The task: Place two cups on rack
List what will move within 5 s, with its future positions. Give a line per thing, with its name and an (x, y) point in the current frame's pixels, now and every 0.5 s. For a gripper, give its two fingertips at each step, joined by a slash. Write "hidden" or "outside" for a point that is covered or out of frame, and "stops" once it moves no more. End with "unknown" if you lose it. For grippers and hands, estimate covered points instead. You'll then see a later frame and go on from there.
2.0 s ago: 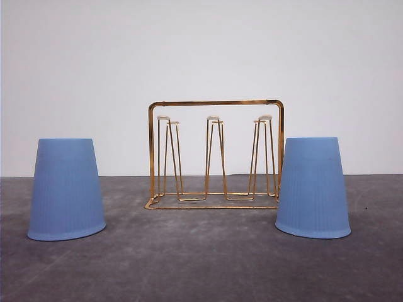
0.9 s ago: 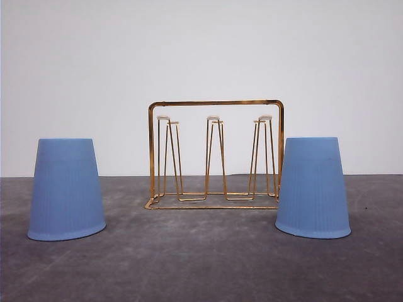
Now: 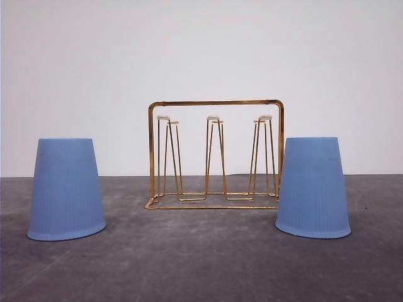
blue ribbed cup: (66, 190) (66, 190) (66, 190) (66, 190) (66, 190) (66, 190) (93, 154) (120, 119) (147, 83) (161, 148) (160, 148)
robot's left gripper: outside outside outside outside/(5, 72) (18, 97)/(58, 76) (62, 167)/(104, 152) (79, 172)/(100, 166) (123, 65)/(141, 56) (142, 67)/(161, 59) (150, 128)/(181, 119) (147, 90)/(178, 77)
robot's right gripper: outside outside outside (384, 56)/outside (372, 57)/outside (366, 56)/outside (366, 56)/outside (366, 56)/outside (366, 56)/outside (366, 57)/outside (331, 63)/(370, 82)

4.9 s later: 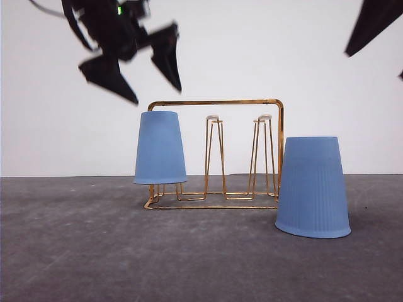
blue ribbed cup: (313, 188) (314, 188) (307, 158) (296, 108) (277, 87) (264, 141) (262, 149) (264, 149) (265, 149) (261, 149) (261, 149)
robot's left gripper: (149, 110)/(180, 98) (110, 73)/(142, 59) (43, 98)/(81, 83) (41, 87)/(80, 70) (43, 86)/(81, 69) (43, 86)/(82, 69) (1, 85)/(41, 74) outside/(24, 79) (3, 85)/(4, 85) outside outside
robot's right gripper: (346, 55)/(388, 75) (276, 127)/(314, 139) (280, 168)/(301, 173) (262, 59)/(280, 67) (245, 72)/(263, 78) (233, 107)/(260, 114) (298, 54)/(329, 60) (400, 68)/outside outside outside outside

